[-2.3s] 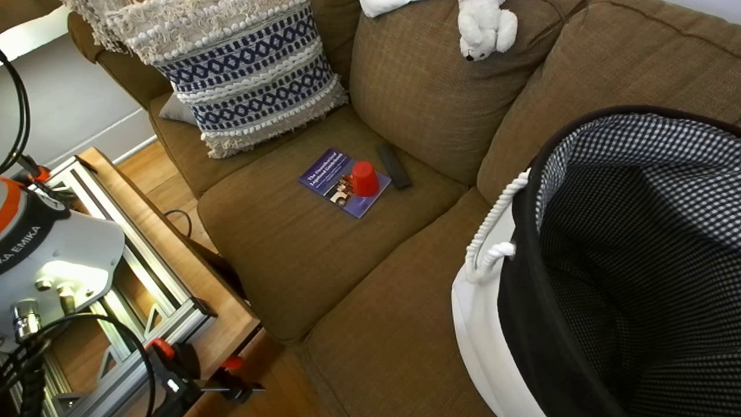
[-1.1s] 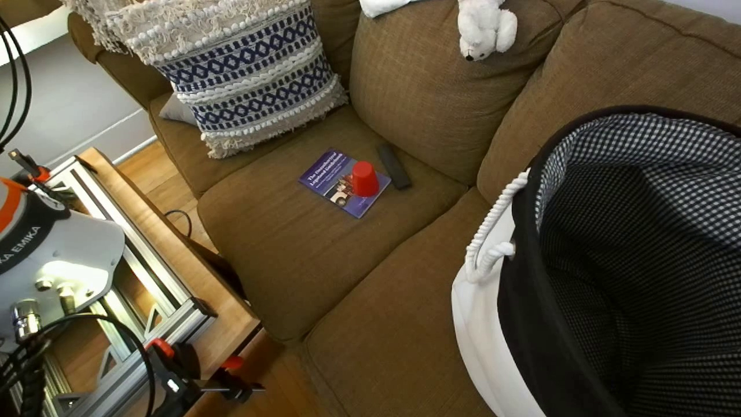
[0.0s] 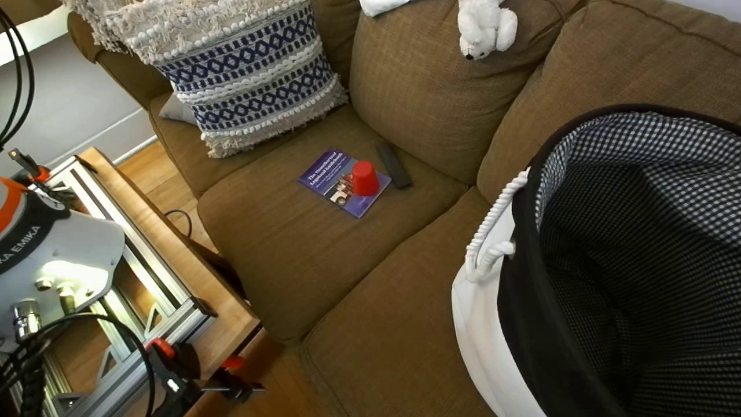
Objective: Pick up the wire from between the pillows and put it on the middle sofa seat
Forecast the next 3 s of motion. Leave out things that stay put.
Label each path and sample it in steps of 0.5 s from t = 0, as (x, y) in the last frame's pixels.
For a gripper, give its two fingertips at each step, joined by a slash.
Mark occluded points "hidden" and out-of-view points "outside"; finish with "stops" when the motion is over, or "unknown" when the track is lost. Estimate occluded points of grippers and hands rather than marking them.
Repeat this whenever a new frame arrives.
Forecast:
black wire clothes hanger: hidden (389, 14) (391, 31) (393, 50) (377, 62) (358, 89) (344, 116)
black robot gripper: outside outside outside (472, 10)/(476, 7) (441, 36)/(445, 33) (398, 85)/(402, 83) (366, 100)/(372, 99)

